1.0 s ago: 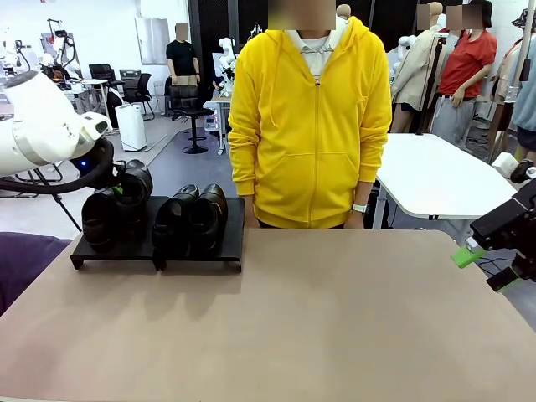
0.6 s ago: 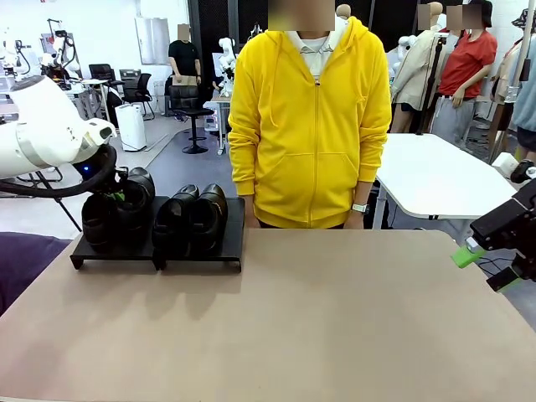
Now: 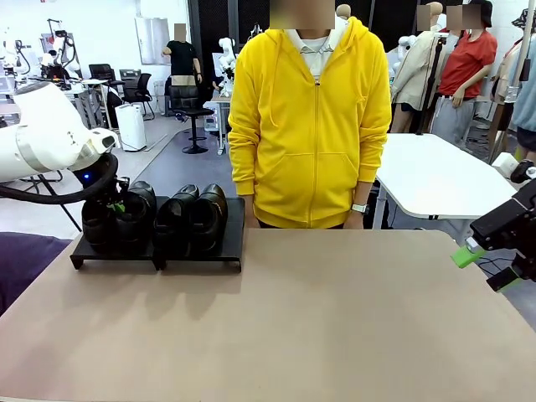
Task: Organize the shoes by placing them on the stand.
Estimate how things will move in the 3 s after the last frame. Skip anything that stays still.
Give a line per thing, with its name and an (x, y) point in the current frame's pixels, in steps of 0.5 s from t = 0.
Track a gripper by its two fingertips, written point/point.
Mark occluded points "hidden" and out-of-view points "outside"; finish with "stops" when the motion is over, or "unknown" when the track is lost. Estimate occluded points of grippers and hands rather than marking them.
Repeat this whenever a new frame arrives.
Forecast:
robot's left gripper: (122, 211)/(120, 211) (128, 205)/(114, 208) (138, 180)/(108, 187) (119, 189)/(95, 202) (24, 263)/(19, 280) (29, 262)/(24, 278) (29, 260)/(24, 277)

